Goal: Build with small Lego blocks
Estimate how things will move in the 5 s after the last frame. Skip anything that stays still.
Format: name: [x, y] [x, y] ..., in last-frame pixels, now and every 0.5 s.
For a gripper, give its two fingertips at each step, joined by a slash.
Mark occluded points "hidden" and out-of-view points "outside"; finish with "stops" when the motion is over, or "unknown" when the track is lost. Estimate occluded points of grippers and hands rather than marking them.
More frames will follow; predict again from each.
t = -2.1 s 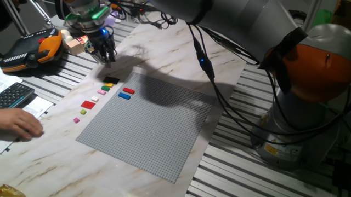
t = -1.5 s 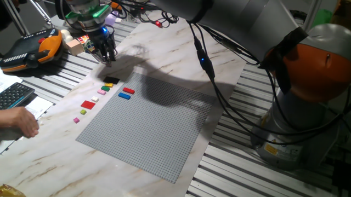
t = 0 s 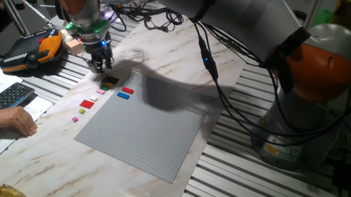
gripper: [103, 77]/[110, 69] [104, 79]/[110, 71] [105, 81]/[111, 73] [106, 81]/[112, 73] [109, 78]/[114, 70] [109, 77]/[115, 69] [109, 80]/[116, 72] [110, 82]/[118, 74] stops

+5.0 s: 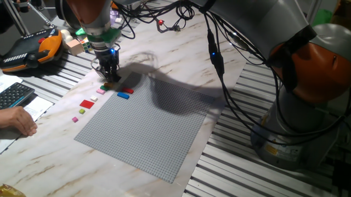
black Lego plate: [114, 78] [113, 77] [112, 75] [113, 74] [117, 78] [120, 83] [123, 88] [126, 91] stops
gripper: [112, 81]/[115, 76] [112, 80]/[116, 75] [110, 78]/[114, 73] [110, 77]/[114, 72] [114, 80]/[118, 75] [117, 85]/[122, 80] [119, 89]/[124, 84] [122, 93]/[127, 88] stops

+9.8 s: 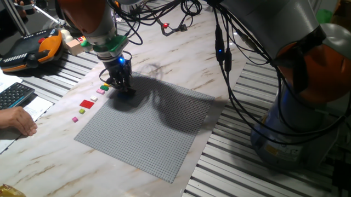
gripper: [125, 91]/[128, 87] [125, 91]/[129, 86] [123, 92]/[130, 85] [123, 92]/[130, 85] [122, 92]/[129, 85] [121, 93]/[127, 84] [123, 94]/[130, 84] [130, 100]/[138, 89] stops

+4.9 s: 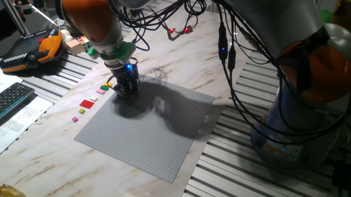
gripper: [131, 99]/[137, 91] [131, 98]/[135, 91] [131, 97]/[135, 91] [131, 97]/[135, 91] [131, 97]/[135, 92] [130, 98]/[134, 92] [130, 98]/[135, 92] [129, 99]/[135, 91] [130, 98]/[135, 90] [129, 95]/[133, 90] [129, 89]/[129, 89]

